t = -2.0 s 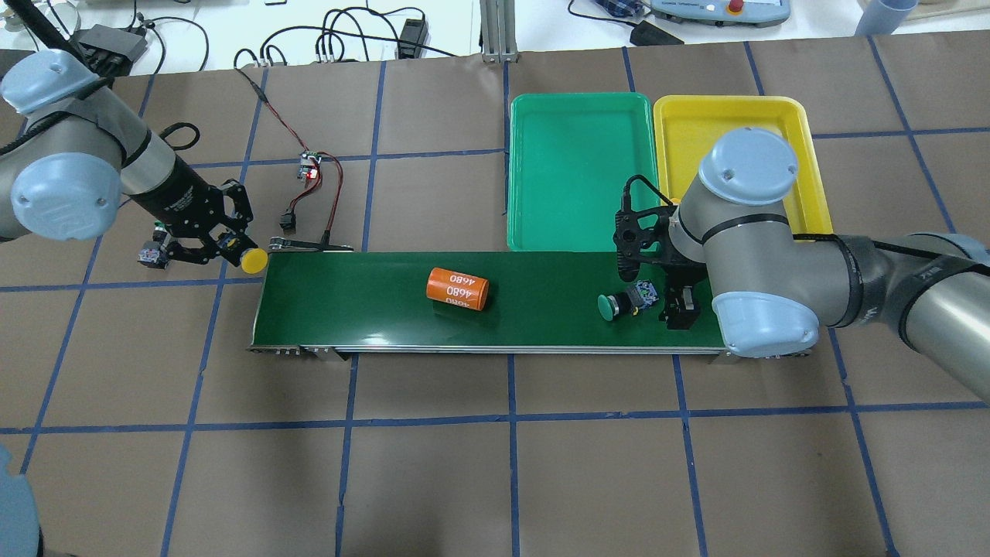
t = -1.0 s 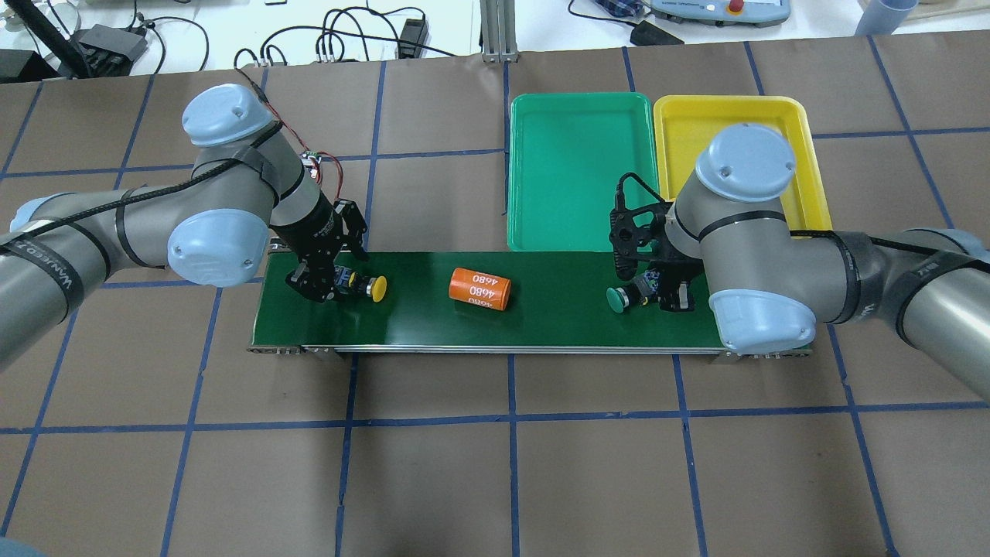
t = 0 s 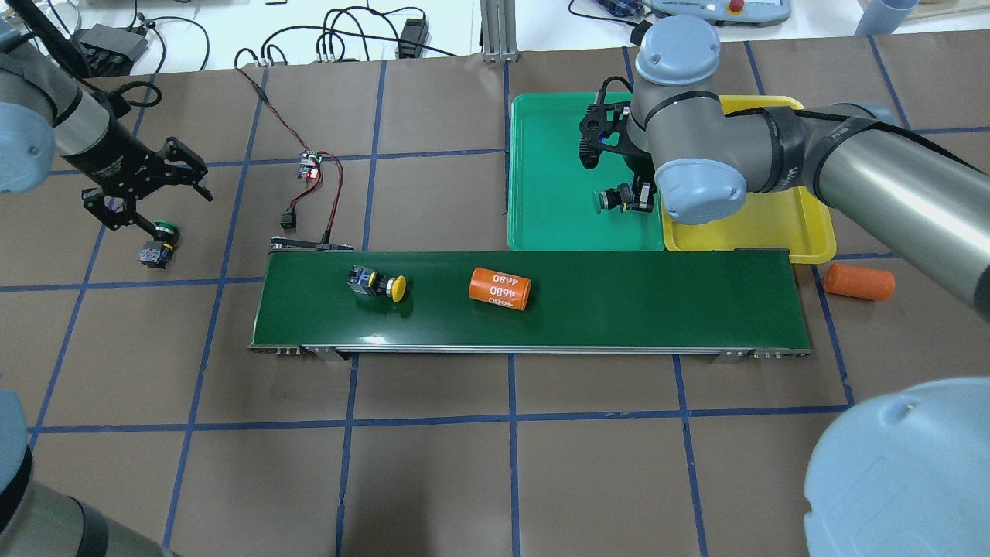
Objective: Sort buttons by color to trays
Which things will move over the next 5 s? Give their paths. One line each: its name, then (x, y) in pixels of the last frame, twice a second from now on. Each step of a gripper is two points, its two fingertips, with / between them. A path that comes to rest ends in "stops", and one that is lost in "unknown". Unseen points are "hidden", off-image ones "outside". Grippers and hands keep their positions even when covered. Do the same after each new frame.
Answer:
yellow push button: (377, 285) (387, 285) (397, 285) (407, 285) (417, 285) (427, 285) (438, 285) (451, 285) (462, 285) (474, 285) (486, 285)
green push button: (622, 198) (622, 218) stops
green push button: (158, 246) (158, 246) (158, 245) (156, 236) (154, 227) (188, 235) (243, 251) (297, 264) (321, 280) (336, 289) (346, 289)
orange cylinder marked 4680: (500, 289) (509, 289) (521, 289) (531, 289) (541, 289) (552, 289) (564, 289) (576, 289) (588, 289) (599, 289) (612, 289)
robot's left gripper: (157, 231)/(207, 200) (122, 241)/(171, 233) (137, 248)/(181, 255) (146, 252)/(175, 258) (139, 240)/(159, 246) (183, 235)/(201, 247) (232, 254)/(247, 271) (284, 261)/(295, 282) (308, 274)/(317, 296) (321, 280)/(329, 303) (295, 216)/(317, 272)
robot's right gripper: (640, 206)/(644, 183) (644, 220)/(647, 179) (668, 270)/(662, 218) (683, 309)/(673, 258) (682, 308)/(670, 251) (676, 312)/(666, 255) (670, 306)/(656, 251) (685, 307)/(675, 251) (687, 312)/(678, 255) stops

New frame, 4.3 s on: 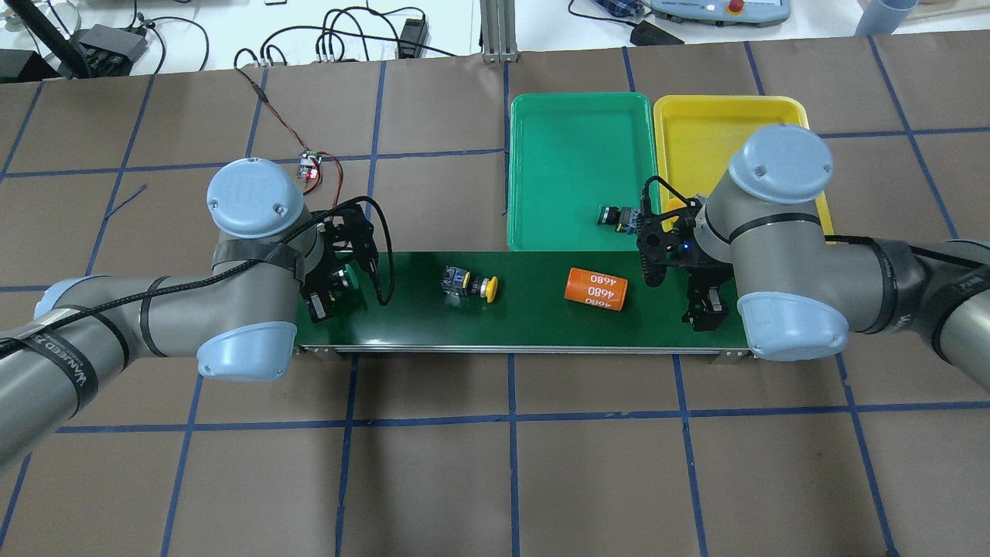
yellow push button: (470, 285) (482, 285) (494, 285) (506, 285) (517, 285) (528, 285) (538, 285) (550, 285) (563, 285) (573, 285) (583, 285)
green push button: (333, 289) (343, 289) (353, 289) (364, 289) (375, 289) (386, 289) (397, 289) (408, 289) (420, 289) (430, 289) (440, 289)
orange cylinder marked 4680: (596, 289) (608, 289) (621, 289) (633, 289) (644, 289) (656, 289) (666, 289) (677, 289) (689, 289) (700, 289) (711, 289)
robot's left gripper: (318, 280)/(326, 303) (308, 246)/(326, 296) (257, 170)/(300, 213) (248, 176)/(311, 191) (246, 182)/(313, 184) (252, 179)/(319, 178) stops

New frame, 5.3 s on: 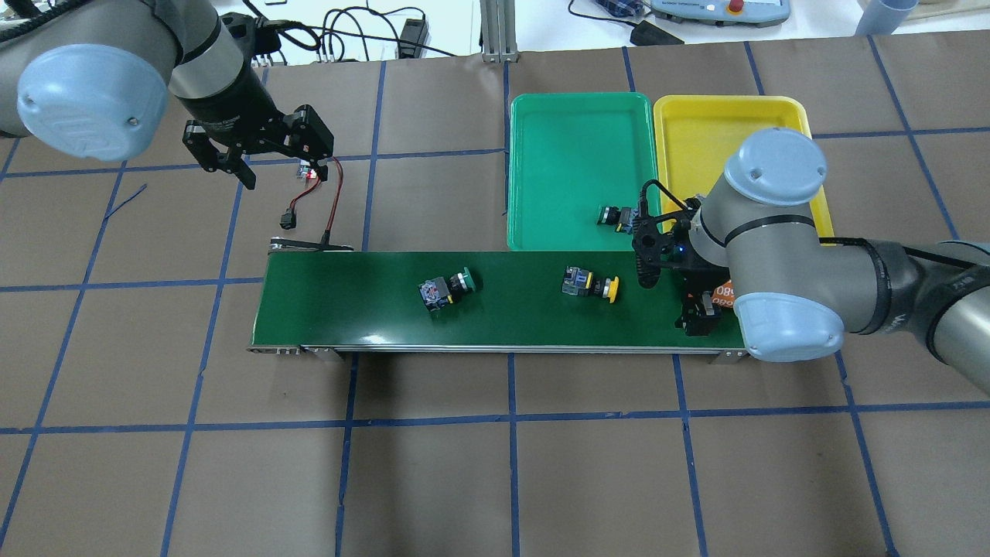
yellow push button: (591, 285) (601, 285) (611, 285) (623, 285) (634, 285) (644, 285) (649, 283) (658, 229) (701, 182) (716, 183) hidden
green push button: (447, 289) (457, 289) (467, 289) (478, 289) (489, 289) (500, 289) (510, 289) (521, 289) (531, 289) (541, 289) (551, 289)
orange cylinder marked 4680: (718, 289) (728, 289) (739, 289) (750, 289) hidden hidden hidden (809, 289) (861, 333) (868, 349) (870, 348)
robot's right gripper: (680, 321)/(674, 265) (680, 322)/(674, 266) (679, 319)/(674, 263) (677, 320)/(673, 265) (673, 320)/(669, 265) (668, 319)/(664, 268) (663, 306)/(662, 282) (667, 253)/(666, 229) (717, 192)/(713, 171) (729, 196)/(719, 159) (677, 220)/(657, 169)

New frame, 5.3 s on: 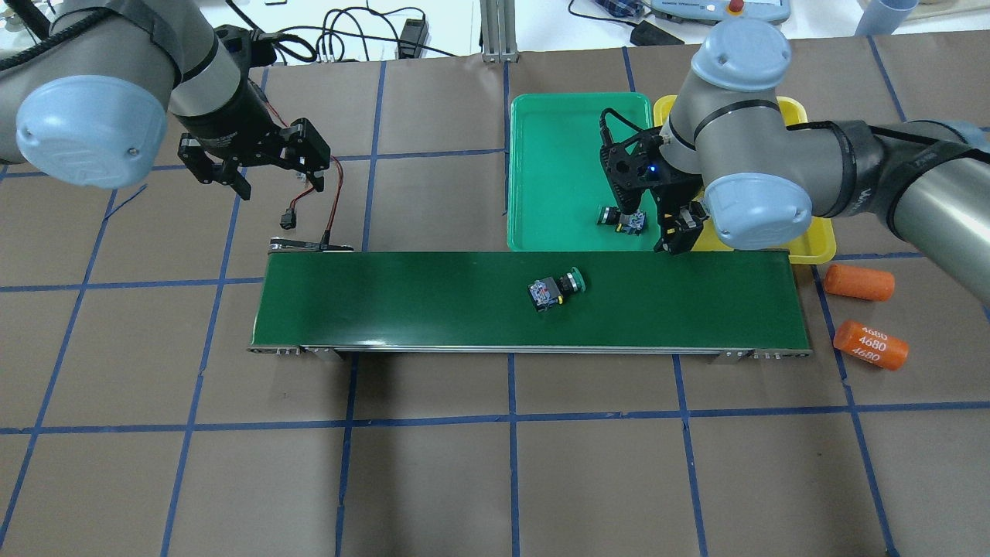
green push button: (557, 289) (567, 289) (577, 289) (586, 289) (597, 289) (607, 289) (617, 289) (628, 289) (636, 287) (643, 284) (641, 270)
robot's right gripper: (660, 245)/(639, 193) (651, 253)/(629, 202) (650, 256)/(629, 205) (656, 267)/(638, 216) (673, 284)/(667, 230) (673, 304)/(670, 249) (669, 305)/(667, 250) (667, 304)/(664, 248) (664, 301)/(659, 248) (661, 296)/(655, 265) (655, 275)/(651, 256)

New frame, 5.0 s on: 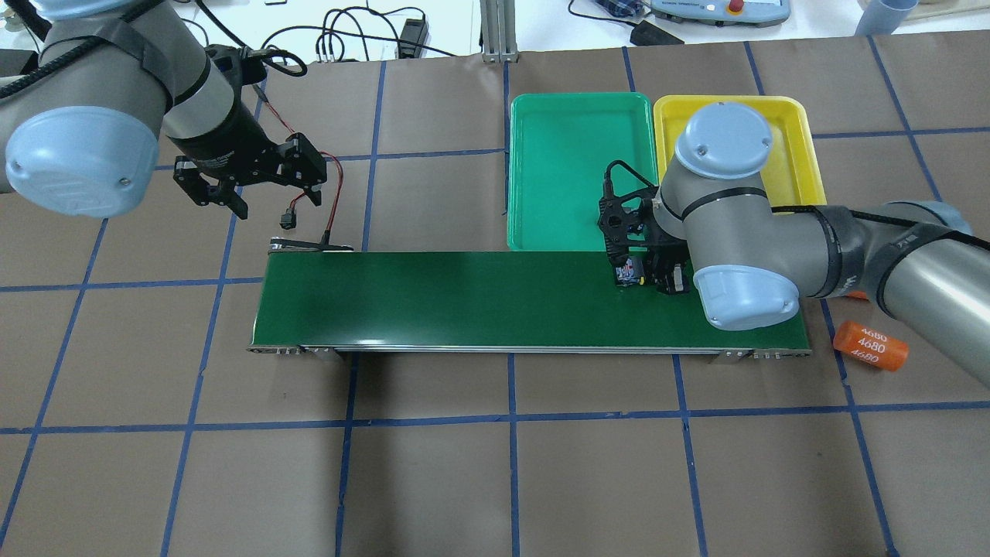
green push button: (640, 269) (634, 251) (628, 235) stops
robot's left gripper: (250, 213)/(317, 201) (241, 204)/(309, 196) (229, 196)/(298, 189) (218, 196)/(288, 191) (215, 193)/(285, 189) (217, 196)/(287, 192) (217, 192)/(286, 188) (218, 191)/(287, 188) (218, 193)/(286, 190) (221, 194)/(289, 190) (224, 186)/(292, 181)
robot's right gripper: (654, 272)/(650, 252) (641, 216)/(639, 198) (644, 221)/(640, 173) (618, 217)/(616, 160) (601, 208)/(618, 148) (587, 213)/(623, 161) (608, 201)/(662, 160) (643, 167)/(708, 133) (674, 166)/(746, 142) (680, 166)/(762, 155) (669, 171)/(753, 173)

